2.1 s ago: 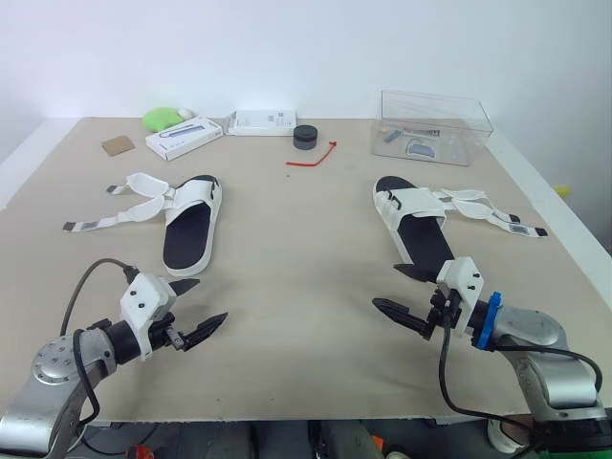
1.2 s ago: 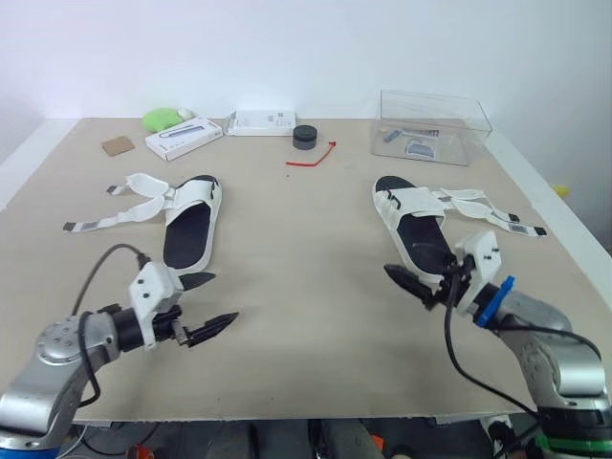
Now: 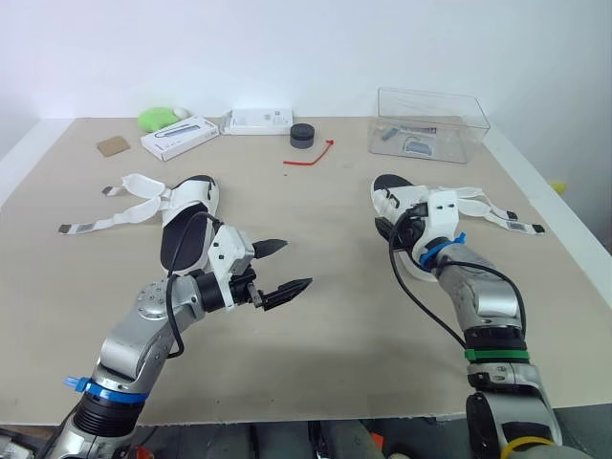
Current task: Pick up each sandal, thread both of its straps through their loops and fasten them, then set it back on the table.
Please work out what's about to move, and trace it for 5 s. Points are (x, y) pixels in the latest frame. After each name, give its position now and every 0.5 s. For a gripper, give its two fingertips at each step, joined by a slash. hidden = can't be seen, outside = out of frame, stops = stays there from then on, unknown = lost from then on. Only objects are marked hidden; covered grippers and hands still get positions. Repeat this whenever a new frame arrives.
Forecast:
white and black sandal: (417, 224) (415, 222) (352, 272) (340, 286) (334, 294) stops
left gripper: (288, 243)/(313, 279) (281, 243)/(308, 279) (260, 251)/(280, 292) (259, 266)/(277, 309) (258, 272)/(276, 316) (262, 271)/(277, 317) (264, 278)/(273, 305) (266, 285)/(272, 305) (269, 293)/(272, 304) (270, 299)/(271, 304) (269, 300)/(270, 305)
right gripper: (406, 209)/(375, 220) (395, 206)/(384, 211) (346, 281)/(338, 293) (343, 303)/(337, 314) (338, 311)/(332, 322) (357, 300)/(352, 332) (370, 246)/(368, 269) (352, 236)/(350, 249) (334, 226)/(331, 228) (321, 216)/(318, 210) (321, 208)/(319, 206)

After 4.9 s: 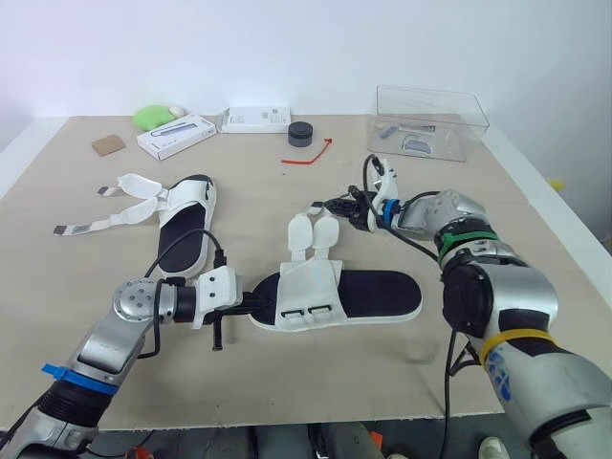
right gripper: (325, 207)/(323, 203) (305, 214)/(301, 217) (319, 242)/(314, 230) (332, 270)/(327, 242) (330, 295)/(323, 286) (323, 321)/(314, 338) (314, 336)/(305, 364) (300, 338)/(295, 351) (299, 317)/(296, 320) (316, 279)/(314, 281) (329, 272)/(327, 274)

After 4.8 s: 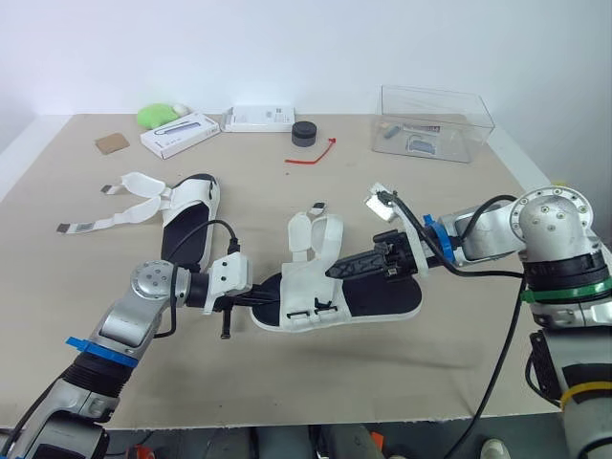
right gripper: (326, 273)/(324, 274) (333, 272)/(331, 273) (332, 280)/(330, 282) (330, 292)/(328, 294) (330, 304)/(328, 306) (345, 296)/(344, 304) (357, 315)/(355, 329) (340, 331)/(337, 342) (327, 320)/(324, 326) (335, 337)/(333, 340) (344, 349)/(337, 343)

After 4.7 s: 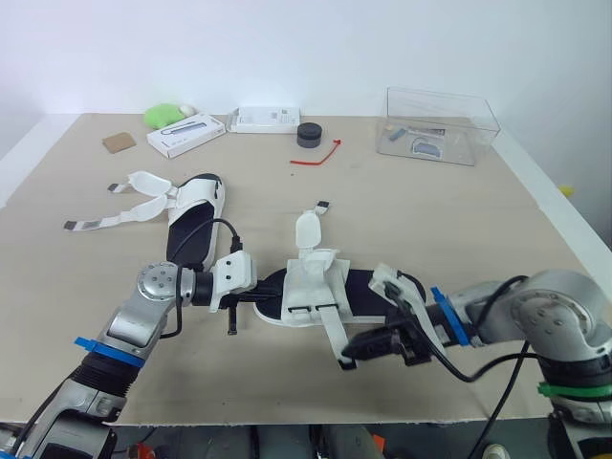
right gripper: (343, 350)/(341, 354) (344, 349)/(335, 335) (345, 348)/(328, 317) (344, 347)/(322, 305) (335, 347)/(321, 321) (325, 346)/(320, 337) (332, 353)/(329, 347) (339, 356)/(319, 331) (332, 354)/(314, 332) (322, 351)/(312, 338) (309, 344)/(305, 338)

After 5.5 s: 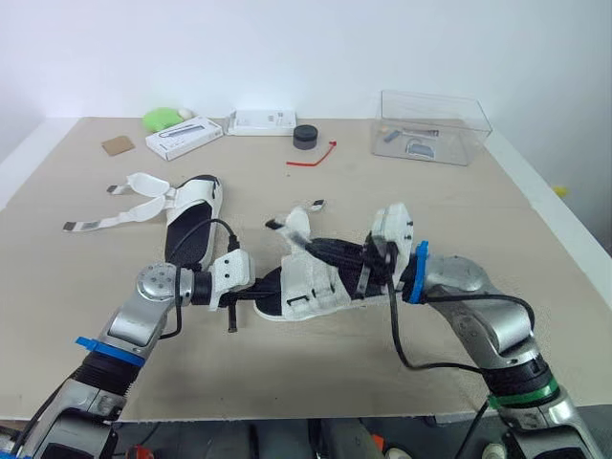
white and black sandal: (336, 283) (329, 263) (329, 263) (329, 263) (329, 263) (329, 263) (329, 263) (331, 267) (338, 284) (339, 297) (339, 297)
right gripper: (308, 242)/(304, 246) (311, 231)/(307, 234) (319, 228)/(306, 237) (326, 224)/(305, 240) (333, 222)/(306, 242) (333, 230)/(314, 241) (333, 237)/(323, 240) (335, 250)/(332, 246) (342, 282)/(340, 277) (347, 301)/(344, 299) (343, 267)/(338, 270)

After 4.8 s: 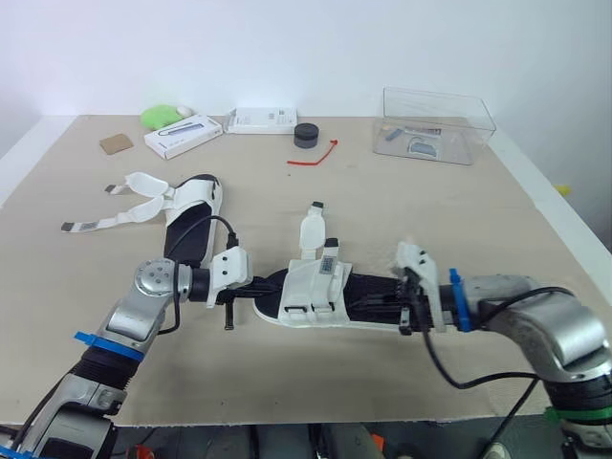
right gripper: (353, 300)/(348, 307) (328, 218)/(324, 214) (290, 226)/(285, 221) (284, 201)/(281, 198) (283, 207)/(280, 204) (285, 234)/(282, 231) (287, 261)/(284, 258) (311, 240)/(311, 268) (307, 280)/(303, 315) (295, 335)/(286, 372) (278, 334)/(273, 345)

